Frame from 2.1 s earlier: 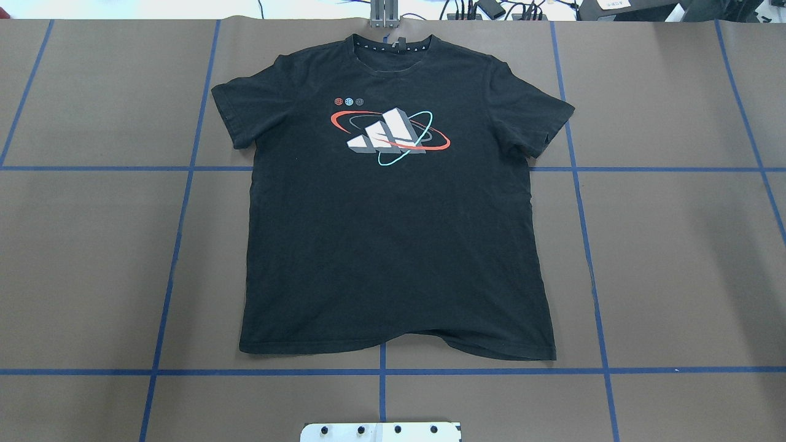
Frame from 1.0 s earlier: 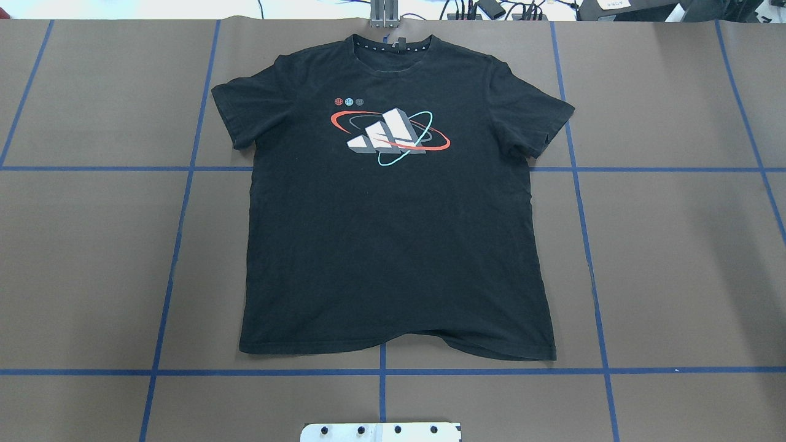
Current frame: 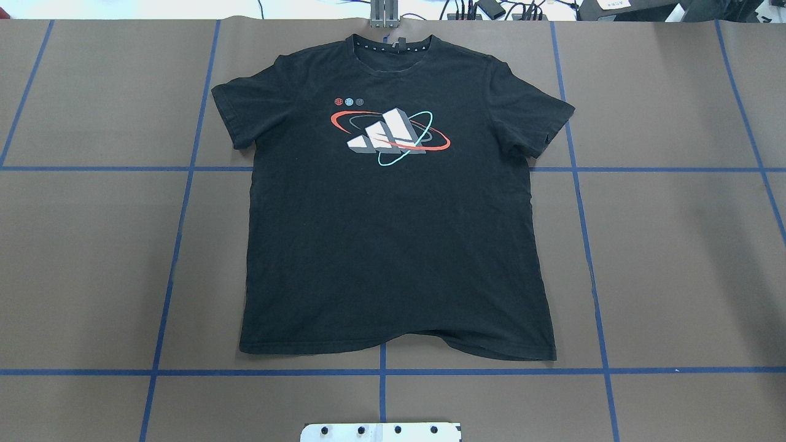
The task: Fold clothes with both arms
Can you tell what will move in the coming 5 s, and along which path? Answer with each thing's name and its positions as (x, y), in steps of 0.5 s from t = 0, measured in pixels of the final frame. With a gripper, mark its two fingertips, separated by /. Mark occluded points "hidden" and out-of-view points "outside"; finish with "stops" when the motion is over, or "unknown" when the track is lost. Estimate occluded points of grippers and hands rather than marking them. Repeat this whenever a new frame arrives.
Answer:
robot's left gripper: outside (18, 88)/(55, 97) (125, 85)/(163, 86) (175, 82)/(212, 84) (182, 73)/(219, 74) (204, 86)/(232, 87) (212, 90)/(233, 92) (223, 89)/(225, 89) (244, 82)/(245, 82) (297, 83)/(298, 83) (339, 88)/(339, 88)

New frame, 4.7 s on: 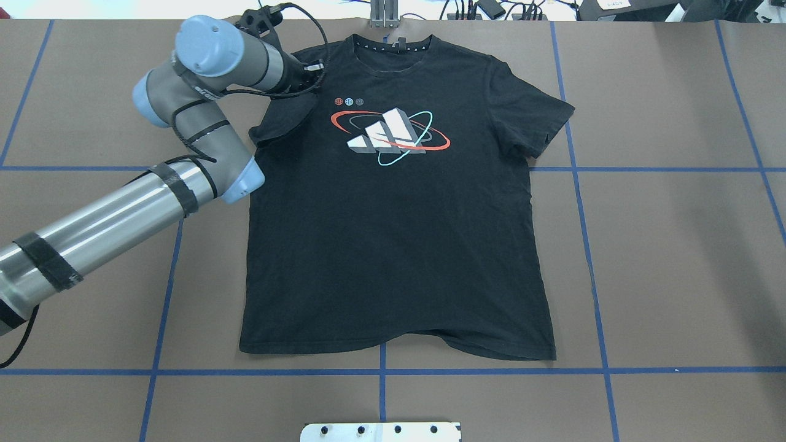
robot's left gripper: (319, 88)/(320, 88) (345, 88)/(346, 87) (339, 91)/(362, 82) (304, 113)/(346, 104) (257, 141)/(301, 136) (225, 161)/(268, 162) (221, 164)/(265, 166) stops
robot's right gripper: outside outside outside (773, 145)/outside (682, 107)/(724, 107) (596, 91)/(635, 93) (566, 96)/(603, 99) (552, 102)/(582, 104) (552, 107)/(578, 108) (557, 109)/(571, 110) (563, 100)/(564, 100)

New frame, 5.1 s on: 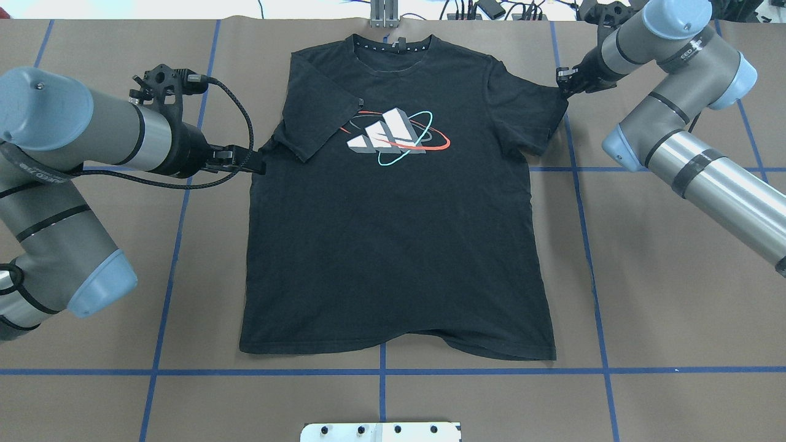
robot's left gripper: (221, 167)/(264, 169) (221, 167)/(265, 169) (221, 167)/(264, 169) (220, 168)/(264, 170) (221, 167)/(264, 169) (222, 167)/(265, 169) (235, 188)/(278, 191) (246, 228)/(289, 229) (236, 282)/(280, 284) (231, 325)/(273, 329) (232, 338)/(272, 344)
robot's right gripper: (561, 95)/(562, 95) (524, 75)/(525, 75) (471, 73)/(472, 73) (445, 79)/(446, 79) (431, 87)/(432, 88) (407, 81)/(434, 88) (421, 109)/(464, 121) (492, 183)/(537, 193) (532, 258)/(581, 266) (534, 281)/(584, 289) (534, 281)/(584, 289)

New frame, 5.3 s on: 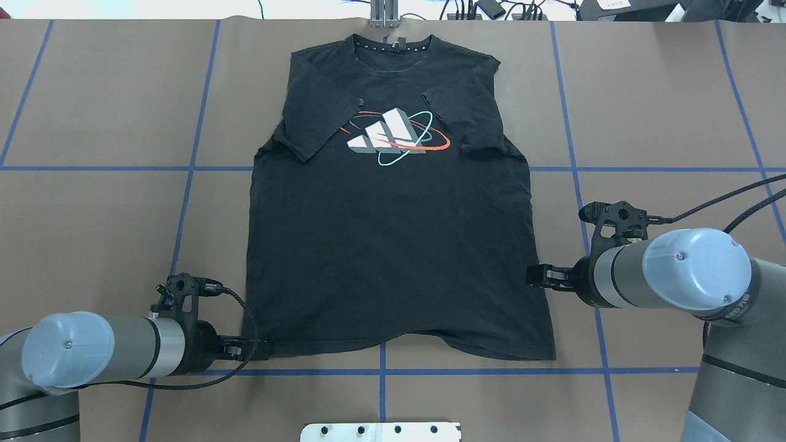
robot's left gripper: (234, 341)/(274, 348) (236, 342)/(276, 348) (237, 341)/(277, 347) (242, 337)/(280, 343) (248, 338)/(278, 342) (251, 339)/(277, 343) (262, 346)/(268, 347) (261, 349)/(265, 350) (254, 351)/(255, 351) stops
robot's right gripper: (534, 281)/(584, 290) (534, 281)/(584, 289) (535, 281)/(585, 289) (535, 281)/(585, 289) (535, 281)/(585, 289) (535, 281)/(585, 289) (535, 281)/(585, 289) (535, 281)/(585, 289) (534, 282)/(584, 290) (529, 293)/(579, 302) (525, 318)/(573, 328)

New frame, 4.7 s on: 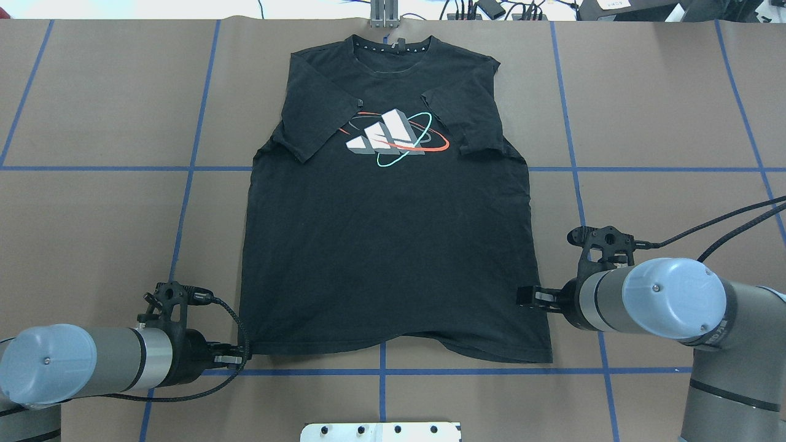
black printed t-shirt: (393, 205) (393, 205) (393, 205) (393, 205) (393, 205) (392, 208) (390, 211) (387, 227) (383, 265) (382, 287) (387, 259)
robot's left gripper: (251, 352)/(252, 352) (254, 350)/(255, 350) (253, 349)/(254, 349) (252, 349)/(253, 349) (252, 349)/(253, 349) (252, 349)/(253, 349) (252, 349)/(252, 349) (231, 366)/(232, 366) (215, 423)/(216, 423) outside (218, 365)/(219, 365)
robot's right gripper: (526, 302)/(575, 311) (527, 331)/(574, 342) (528, 352)/(566, 361) (538, 355)/(554, 359) (539, 356)/(554, 359) (542, 357)/(555, 360) (544, 359)/(545, 359) (548, 382)/(550, 382) outside outside (571, 364)/(572, 364)

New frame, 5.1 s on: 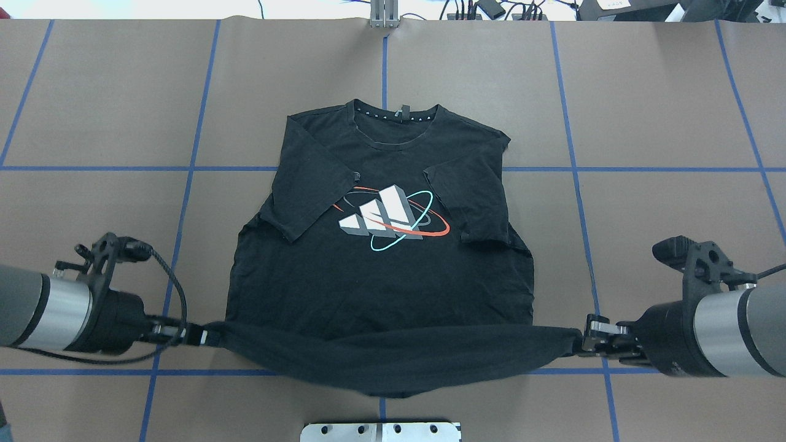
black printed t-shirt: (388, 252) (387, 233) (388, 221) (387, 209) (387, 202) (388, 197) (389, 193) stops
robot's left gripper: (218, 341)/(219, 341) (223, 273)/(224, 273) (250, 205)/(251, 205) (258, 158)/(259, 158) (262, 138)/(263, 138) (267, 124)/(268, 123) (264, 119)/(265, 119) (268, 116)/(270, 116) (255, 118)/(283, 119) (211, 159)/(248, 164) (221, 214)/(256, 221)
robot's right gripper: (575, 348)/(576, 349) (580, 306)/(581, 307) (560, 258)/(561, 258) (547, 202)/(548, 203) (537, 164)/(538, 165) (538, 137)/(540, 137) (532, 129)/(533, 129) (535, 132)/(536, 133) (518, 116)/(543, 124) (521, 124)/(565, 137) (525, 145)/(571, 157)

